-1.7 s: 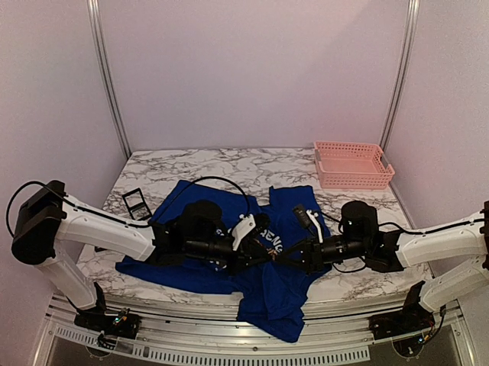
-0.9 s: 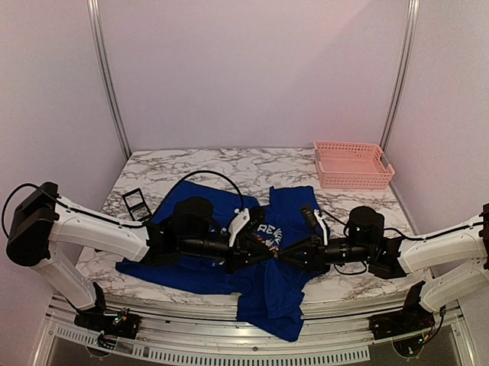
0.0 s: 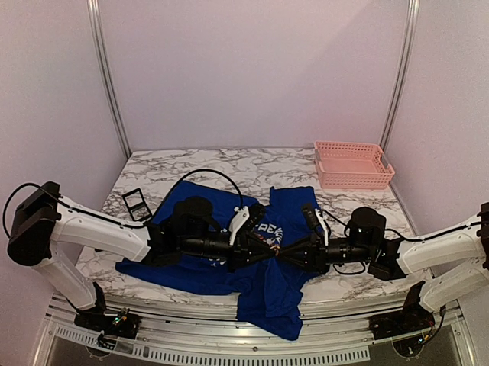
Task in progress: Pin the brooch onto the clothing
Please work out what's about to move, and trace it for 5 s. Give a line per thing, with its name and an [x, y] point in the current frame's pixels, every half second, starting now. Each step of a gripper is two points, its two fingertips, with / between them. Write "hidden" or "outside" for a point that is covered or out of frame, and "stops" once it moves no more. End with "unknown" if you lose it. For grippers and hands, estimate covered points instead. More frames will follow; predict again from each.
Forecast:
robot's right gripper: [278, 257]/[279, 253] [276, 258]/[277, 254] [275, 258]/[275, 258] [275, 259]/[275, 259] [274, 257]/[274, 257] [274, 257]/[274, 257] [274, 258]/[274, 258] [274, 258]/[274, 258] [274, 259]/[274, 259] stops

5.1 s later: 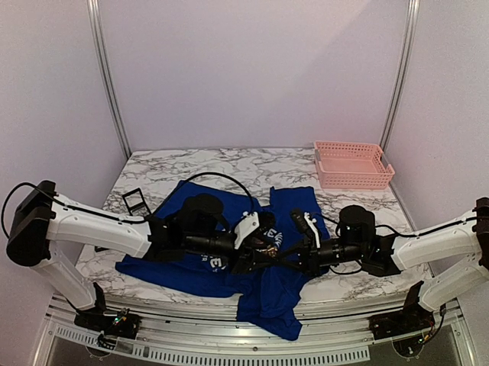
blue printed T-shirt: [235, 250] [235, 250] [235, 249] [235, 249] [235, 249] [235, 249] [235, 249] [237, 245] [242, 238] [246, 235] [246, 235]
snowflake brooch: [272, 251] [271, 248] [273, 243] [270, 244] hidden hidden hidden [270, 265] [285, 258] [293, 252] [293, 252]
robot's left gripper: [273, 247]/[277, 262] [270, 250]/[272, 271] [260, 241]/[262, 265] [232, 232]/[236, 253] [216, 235]/[221, 255] [210, 224]/[218, 246] [193, 192]/[203, 210] [175, 193]/[185, 208] [173, 181]/[184, 194] [173, 180]/[185, 193] [165, 218]/[172, 235]
robot's right gripper: [273, 261]/[273, 261] [273, 258]/[273, 258] [275, 251]/[275, 251] [272, 245]/[272, 245] [264, 266]/[266, 259] [273, 266]/[279, 246] [304, 213]/[317, 210] [302, 201]/[312, 200] [300, 176]/[310, 174] [283, 156]/[294, 152] [299, 263]/[303, 262]

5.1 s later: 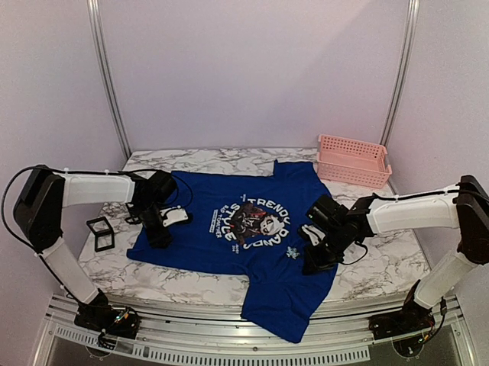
robot's left gripper: [159, 230]/[165, 247] [147, 238]/[152, 255] [143, 245]/[148, 263] [146, 222]/[153, 239] [135, 202]/[146, 212] [135, 202]/[146, 209] [137, 210]/[149, 214] [136, 212]/[148, 214] [139, 211]/[144, 212] [131, 203]/[142, 206] [135, 211]/[148, 213]
robot's right gripper: [303, 272]/[307, 271] [318, 266]/[322, 267] [323, 264]/[329, 263] [286, 295]/[288, 294] [285, 299]/[291, 296] [275, 281]/[283, 278] [271, 280]/[278, 277] [268, 281]/[275, 277] [267, 281]/[274, 277] [264, 277]/[271, 272] [264, 276]/[271, 272]

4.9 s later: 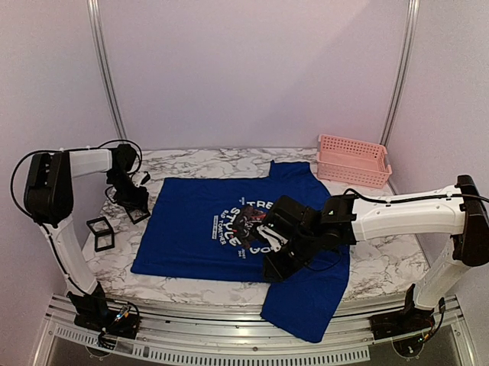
snowflake brooch: [138, 214] [137, 214] [137, 213] [137, 211] [153, 193] [203, 172] [250, 165] [258, 170] [255, 174] [264, 163] [270, 152]
robot's left gripper: [135, 209]/[146, 211] [136, 211]/[147, 212] [140, 209]/[144, 210] [138, 207]/[138, 207] [148, 190]/[148, 190] [194, 149]/[194, 149] [255, 152]/[255, 152] [261, 163]/[261, 163] [259, 166]/[259, 166] [251, 151]/[254, 171] [244, 161]/[241, 198]
robot's right gripper: [264, 276]/[271, 272] [263, 276]/[271, 272] [262, 276]/[270, 272] [262, 276]/[270, 272] [256, 261]/[264, 257] [258, 177]/[268, 171] [283, 181]/[284, 164] [267, 172]/[267, 167] [263, 177]/[263, 177] [270, 170]/[270, 170] [277, 152]/[277, 152]

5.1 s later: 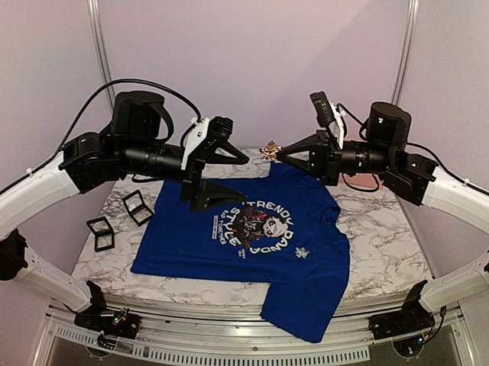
snowflake brooch: [270, 151] [263, 190] [264, 196] [262, 200] [265, 192] [267, 176] [268, 166] [266, 168] stops
robot's left gripper: [249, 162]/[247, 198] [259, 167]/[262, 187] [260, 191]/[262, 200] [261, 195]/[261, 195] [263, 170]/[263, 170] [263, 164]/[263, 164] [262, 161]/[262, 161] [261, 164]/[264, 177] [265, 173]/[266, 178] [264, 173]/[266, 179] [261, 171]/[263, 176]
robot's right gripper: [277, 155]/[277, 155] [269, 190]/[269, 190] [268, 198]/[268, 198] [268, 200]/[268, 200] [287, 199]/[290, 181] [277, 183]/[276, 170] [270, 173]/[269, 168] [268, 172]/[268, 171] [263, 176]/[263, 176] stops

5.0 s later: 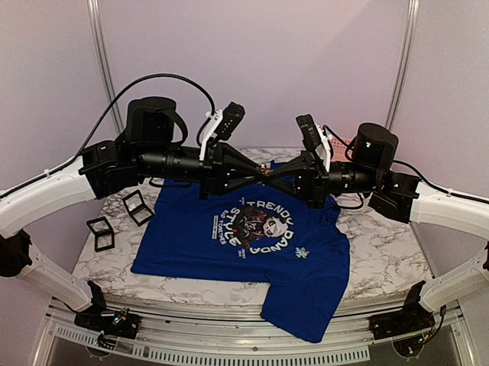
snowflake brooch: [264, 171] [264, 172] [264, 170] [263, 169] [261, 170] hidden hidden [254, 176] [256, 176] [259, 176] [257, 161]
robot's left gripper: [261, 171]/[262, 176] [260, 173]/[260, 173] [257, 168]/[259, 172] [257, 167]/[257, 169] [247, 157]/[251, 172] [237, 169]/[240, 183] [235, 162]/[244, 167] [251, 165]/[259, 164] [256, 174]/[256, 174] [257, 174]/[257, 174] [254, 160]/[254, 160]
robot's right gripper: [263, 179]/[263, 178] [263, 179]/[263, 179] [263, 179]/[263, 178] [263, 177]/[263, 176] [263, 177]/[263, 176] [270, 169]/[270, 169] [284, 161]/[284, 160] [262, 173]/[262, 173] [260, 173]/[260, 172] [261, 174]/[263, 159] [279, 190]/[294, 147]

